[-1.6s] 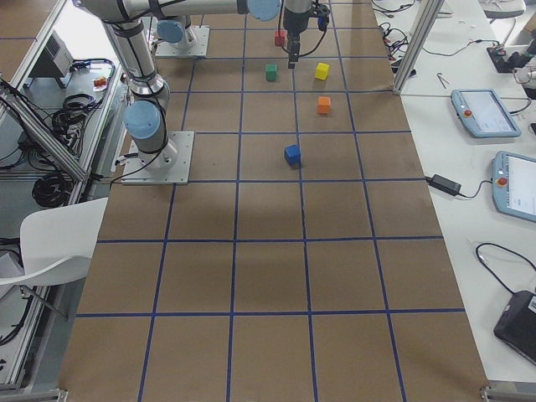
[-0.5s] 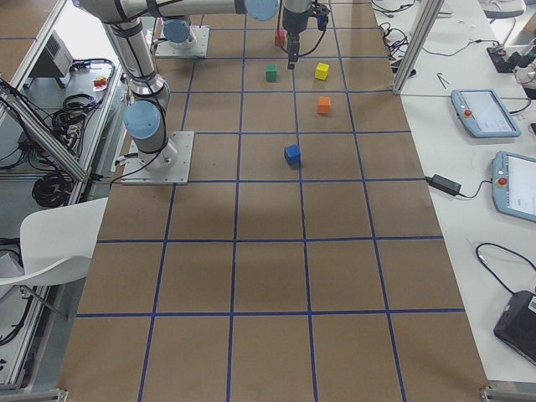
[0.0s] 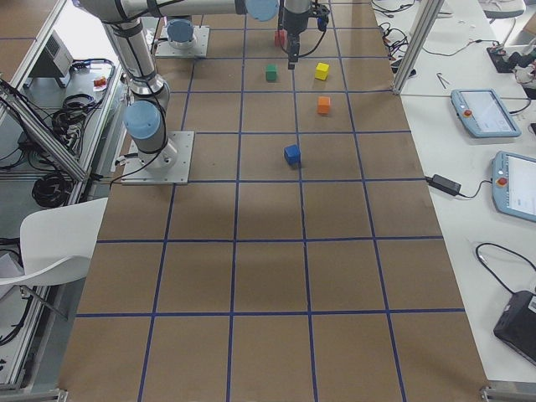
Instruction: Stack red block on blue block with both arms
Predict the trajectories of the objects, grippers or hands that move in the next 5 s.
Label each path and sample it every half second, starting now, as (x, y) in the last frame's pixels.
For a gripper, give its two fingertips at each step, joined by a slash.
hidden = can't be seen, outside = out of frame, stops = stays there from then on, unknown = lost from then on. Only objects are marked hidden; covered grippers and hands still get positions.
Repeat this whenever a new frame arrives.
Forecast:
red block: (281, 38) hidden hidden hidden (291, 64) (288, 80) (286, 97) stops
robot's left gripper: (280, 17)/(278, 27) (276, 28)/(275, 38) (281, 25)/(280, 31) (294, 26)/(294, 33) (289, 56)/(288, 62) (284, 79)/(284, 86) (283, 90)/(282, 97) (284, 80)/(282, 92) (294, 37)/(294, 48) outside/(293, 5) outside
robot's right gripper: (290, 52)/(291, 70) (290, 53)/(291, 70) (289, 53)/(290, 70) (289, 53)/(290, 70) (289, 53)/(290, 70) (289, 53)/(290, 70) (289, 53)/(290, 70) (289, 53)/(290, 70) (284, 55)/(284, 71) (282, 67)/(283, 82) (281, 74)/(282, 89)

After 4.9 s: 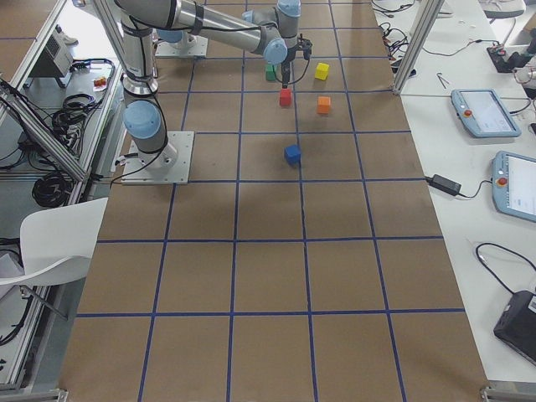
red block: (286, 97) (286, 97) (286, 97) (287, 97) (289, 100) (290, 116) (290, 133) (291, 143) stops
robot's right gripper: (282, 73)/(283, 88) (283, 80)/(283, 95) (285, 88)/(283, 101) (282, 94)/(282, 103) (288, 96)/(288, 105) (291, 115)/(294, 125) (288, 135)/(293, 145) (288, 142)/(292, 153) stops

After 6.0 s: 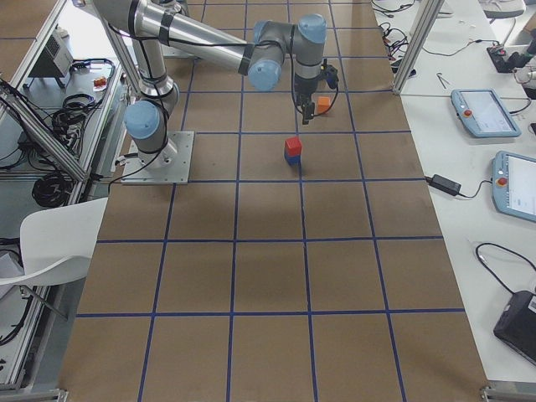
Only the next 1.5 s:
robot's right gripper: (298, 107)/(305, 125) (294, 65)/(298, 82) (294, 59)/(297, 75) (295, 59)/(297, 75)

